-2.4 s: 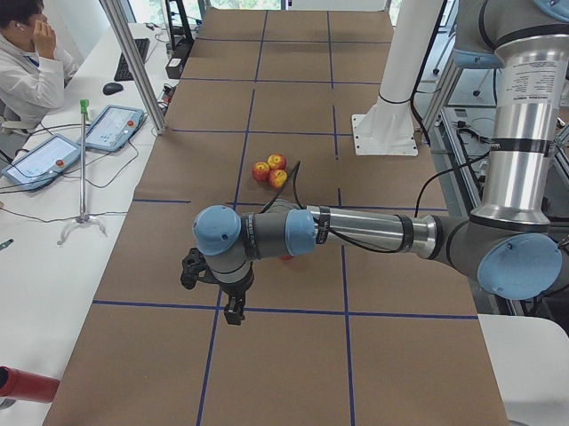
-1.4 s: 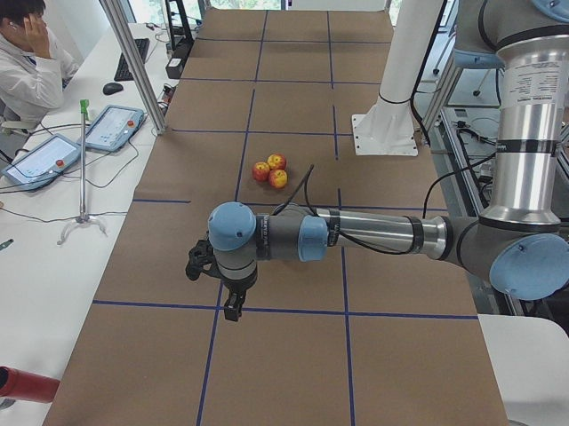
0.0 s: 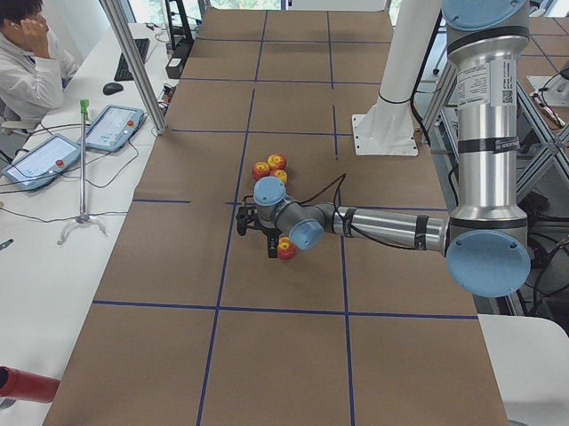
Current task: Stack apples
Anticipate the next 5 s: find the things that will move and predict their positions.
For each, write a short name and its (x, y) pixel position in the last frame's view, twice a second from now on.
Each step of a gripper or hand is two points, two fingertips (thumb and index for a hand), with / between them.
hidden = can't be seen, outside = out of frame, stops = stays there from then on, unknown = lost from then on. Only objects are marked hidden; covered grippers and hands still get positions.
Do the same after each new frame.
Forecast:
red-yellow apple: (285, 248) (285, 248) (285, 248) (284, 242) (278, 208) (271, 174) (272, 162) stops
black robot gripper: (272, 257)/(275, 248) (277, 259)/(279, 249) (282, 261)/(283, 250) (284, 255)/(285, 244) (279, 220)/(279, 210) (275, 185)/(273, 176) (275, 172)/(273, 163) stops

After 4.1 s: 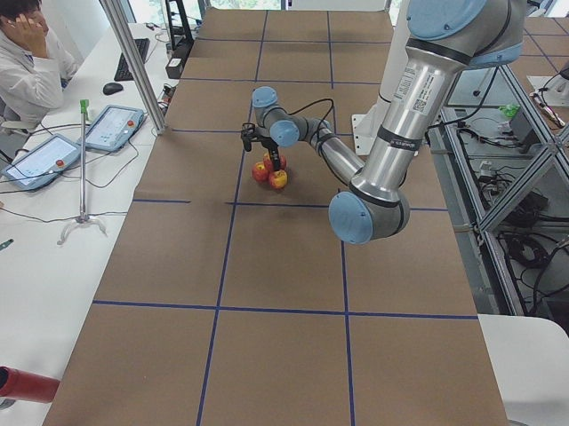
black robot gripper: (276, 170)/(274, 162) (277, 170)/(274, 162) (278, 170)/(275, 162) (278, 171)/(275, 162) (275, 172)/(274, 163) (263, 183)/(261, 175) (250, 195)/(248, 188) (239, 226)/(239, 220) (230, 273)/(234, 268) (224, 307)/(231, 302) (229, 315)/(236, 310)

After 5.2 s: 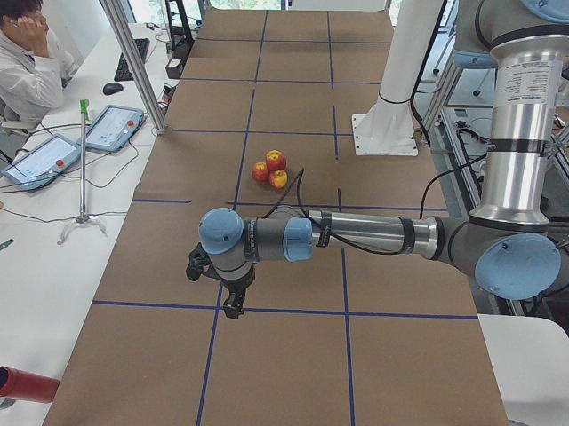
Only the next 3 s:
black robot gripper: (231, 318)/(237, 312) (226, 316)/(233, 311) (223, 315)/(229, 310) (224, 315)/(229, 310) stops
person's hand: (23, 25)/(20, 17) (23, 25)/(20, 17) (26, 26)/(24, 18) (35, 29)/(35, 22) (43, 32)/(46, 25) (45, 33)/(48, 26) (47, 34)/(51, 26)

